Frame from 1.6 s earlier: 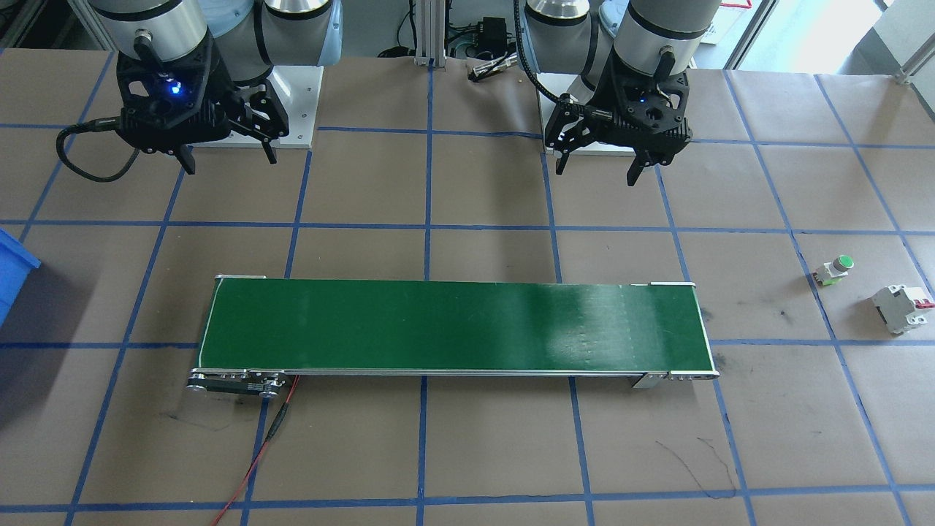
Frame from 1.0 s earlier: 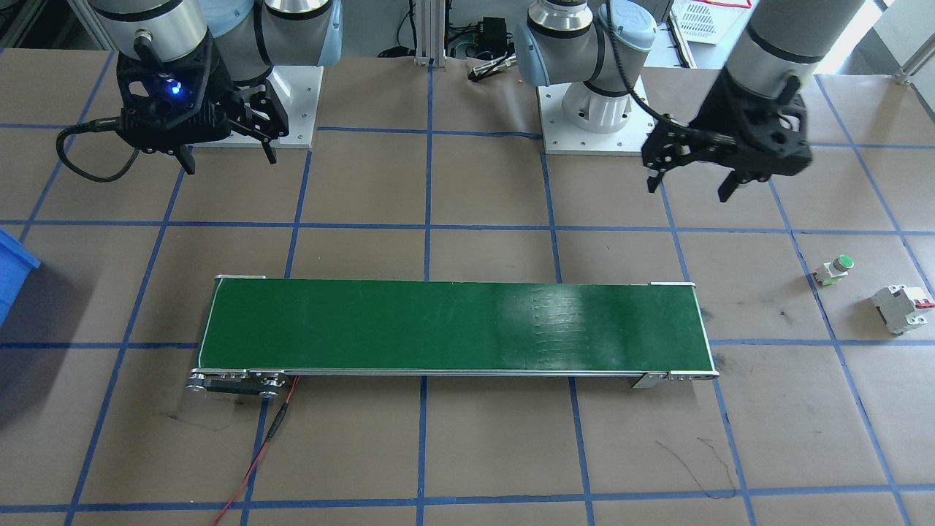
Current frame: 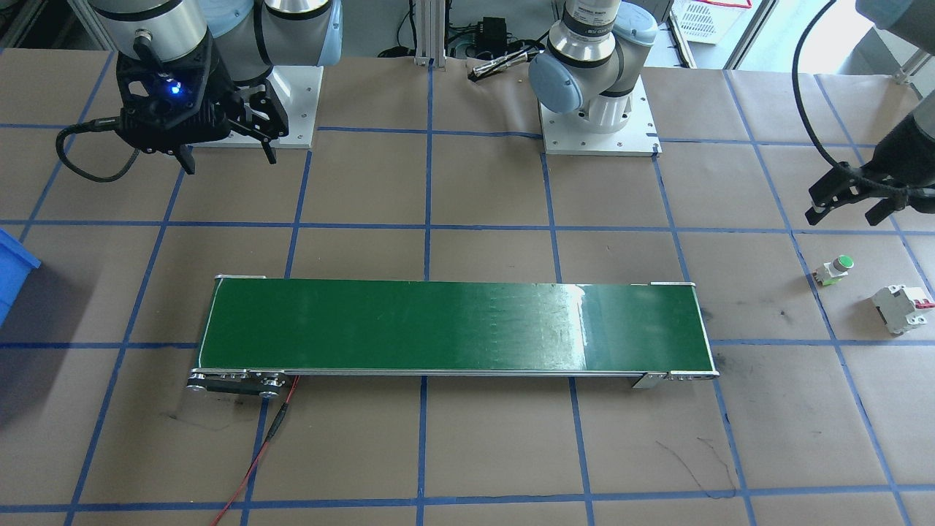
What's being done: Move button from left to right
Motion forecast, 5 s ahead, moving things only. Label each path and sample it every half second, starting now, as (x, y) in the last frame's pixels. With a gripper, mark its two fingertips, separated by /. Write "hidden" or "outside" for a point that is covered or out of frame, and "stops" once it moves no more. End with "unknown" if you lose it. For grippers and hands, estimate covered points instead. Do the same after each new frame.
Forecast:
green push button: (833, 270) (833, 270) (833, 270) (833, 270) (833, 270) (834, 270) (832, 272) (791, 284) (750, 297) (714, 308) (699, 315)
right gripper: (812, 224)/(872, 224) (821, 238)/(878, 238) (829, 253)/(884, 252) (830, 264)/(881, 263) (824, 271)/(871, 270) (823, 276)/(863, 275) (821, 277)/(852, 278) (779, 287)/(810, 290) (736, 297)/(769, 303) (698, 307)/(732, 314) (683, 312)/(716, 321)

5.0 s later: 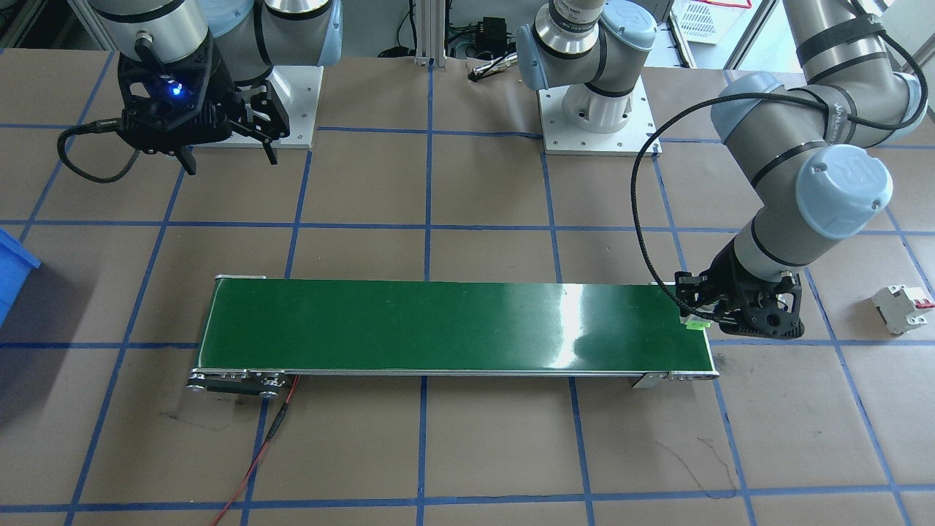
green push button: (698, 316) (692, 320) (677, 323) (643, 325) (608, 327) (578, 327) (549, 326) (513, 325) (471, 325) (430, 325) (394, 325)
left gripper: (193, 174)/(275, 164) (193, 174)/(275, 164) (192, 177)/(274, 166) (188, 188)/(271, 176) (184, 199)/(268, 186) (192, 232)/(274, 219) (208, 282)/(286, 269) (222, 306)/(300, 293) (235, 316)/(314, 304) (249, 326)/(329, 315) (269, 333)/(343, 324)
right gripper: (682, 313)/(716, 321) (675, 318)/(710, 327) (663, 310)/(702, 320) (638, 270)/(691, 280) (613, 230)/(680, 240) (603, 210)/(674, 221) (602, 205)/(673, 216) stops

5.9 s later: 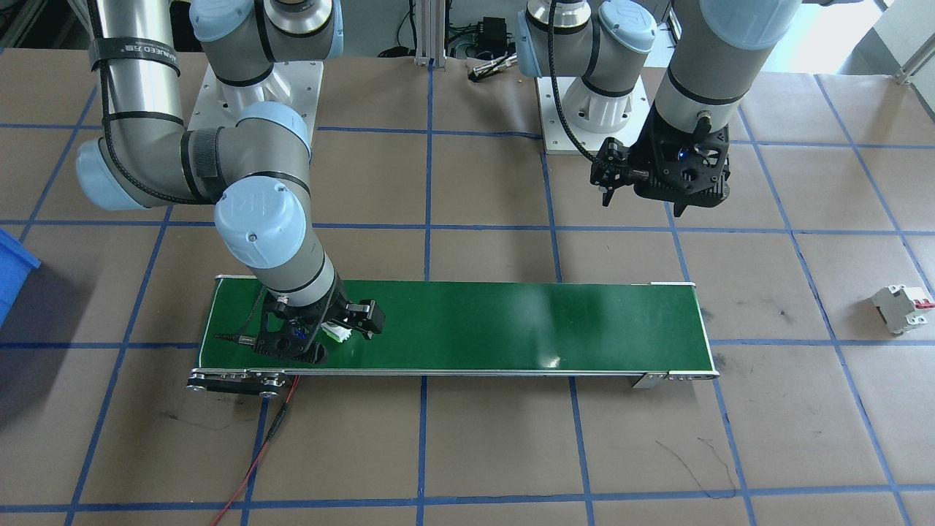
green push button: (335, 326) (294, 327) (266, 327) hidden hidden hidden hidden hidden hidden hidden hidden
left gripper: (310, 343)/(368, 336) (270, 343)/(316, 337) (243, 342)/(279, 338) outside outside outside outside outside outside outside outside

